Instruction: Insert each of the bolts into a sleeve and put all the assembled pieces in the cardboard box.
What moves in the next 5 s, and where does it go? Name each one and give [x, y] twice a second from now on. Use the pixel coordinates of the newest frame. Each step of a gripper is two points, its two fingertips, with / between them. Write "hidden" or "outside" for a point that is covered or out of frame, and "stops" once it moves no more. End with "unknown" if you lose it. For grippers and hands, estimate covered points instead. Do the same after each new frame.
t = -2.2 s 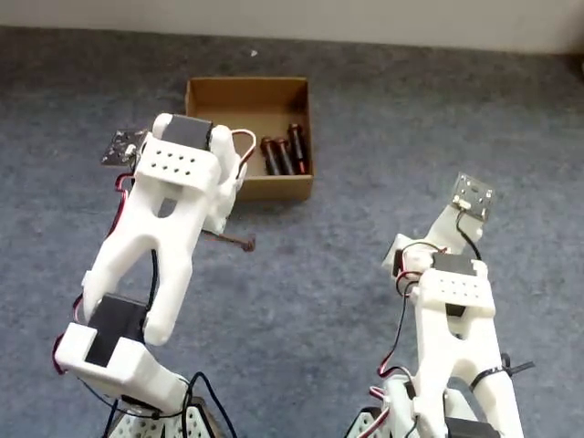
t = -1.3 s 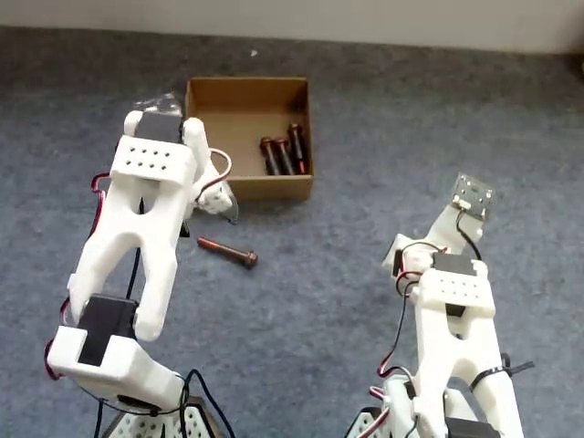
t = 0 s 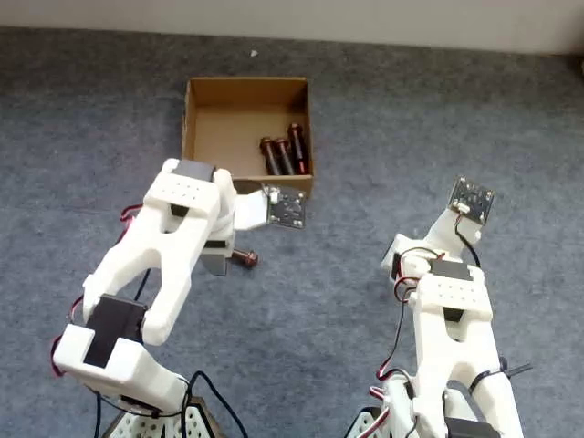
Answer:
black sleeve: hidden hidden hidden hidden [391, 245] [356, 247] [315, 258] [327, 256] [340, 253] stops
left gripper: [215, 235]/[217, 276] [221, 242]/[221, 259] [221, 237]/[222, 247] [220, 231]/[222, 236] [226, 212]/[232, 211] [219, 197]/[225, 195] [210, 190]/[215, 188] [213, 214]/[218, 214] [224, 226]/[231, 229] [221, 225]/[232, 248] [229, 226]/[239, 252]
right gripper: [412, 278]/[423, 286] [412, 278]/[423, 286] [411, 274]/[423, 281] [409, 268]/[422, 275] [388, 248]/[404, 256] [345, 245]/[366, 248] [305, 258]/[325, 253] [316, 256]/[336, 253] [328, 252]/[349, 250] stops

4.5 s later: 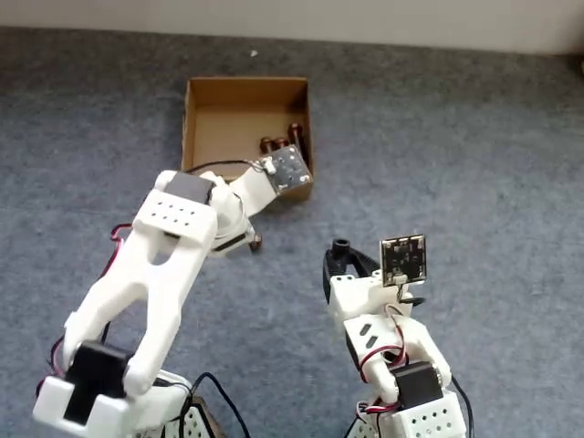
copper bolt: [232, 241] [232, 241] [232, 241] hidden hidden hidden [250, 221] [253, 228] [255, 234] [261, 240] [284, 243]
black sleeve: [340, 253] [340, 253] [340, 253] [341, 255] [341, 263] [333, 266] [303, 277] [293, 277] [284, 277] [279, 275] [295, 265]
left gripper: [221, 225]/[232, 248] [229, 226]/[239, 252] [234, 226]/[242, 247] [233, 223]/[237, 233] [230, 220]/[238, 227] [240, 220]/[252, 225] [244, 208]/[262, 212] [245, 215]/[264, 216] [247, 221]/[265, 221] [243, 227]/[264, 226] [216, 233]/[249, 232]
right gripper: [328, 252]/[349, 250] [328, 252]/[349, 250] [328, 252]/[349, 250] [329, 254]/[350, 252] [329, 262]/[350, 260] [321, 266]/[342, 264] [293, 280]/[312, 273] [283, 278]/[301, 270] [273, 276]/[291, 266] [268, 272]/[286, 262] [283, 261]/[302, 252]

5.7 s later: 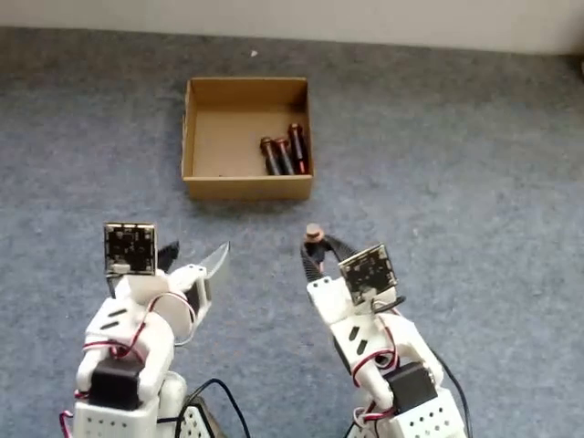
copper bolt: [317, 247] [334, 231] [337, 191] [308, 151] [282, 122] [272, 133] [269, 138] [267, 142] stops
black sleeve: [316, 250] [334, 234] [337, 193] [308, 154] [282, 125] [272, 135] [269, 139] [266, 143] stops
bolt and sleeve assembly: [271, 158] [271, 158] [271, 158] [271, 158] [271, 158] hidden hidden [261, 164] stops
left gripper: [178, 241]/[229, 242] [174, 261]/[183, 263] [174, 261]/[183, 263] [174, 261]/[183, 263] [174, 261]/[183, 263] [174, 261]/[183, 263] [174, 261]/[183, 263] [174, 261]/[183, 263] [174, 261]/[183, 263] [174, 261]/[183, 263] [174, 266]/[183, 268]
right gripper: [304, 245]/[325, 237] [320, 230]/[345, 224] [322, 187]/[349, 183] [296, 151]/[319, 147] [273, 123]/[293, 120] [272, 136]/[289, 133] [300, 170]/[313, 167] [328, 204]/[336, 202] [344, 241]/[350, 239] [350, 280]/[357, 278] [356, 311]/[363, 309]

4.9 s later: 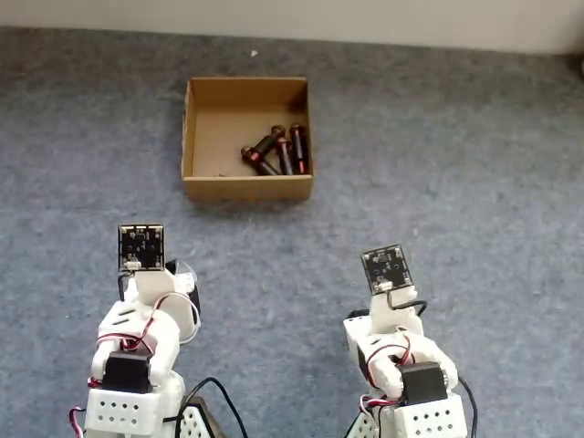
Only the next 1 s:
left gripper: [174, 261]/[183, 263] [171, 288]/[179, 290] [170, 305]/[177, 307]

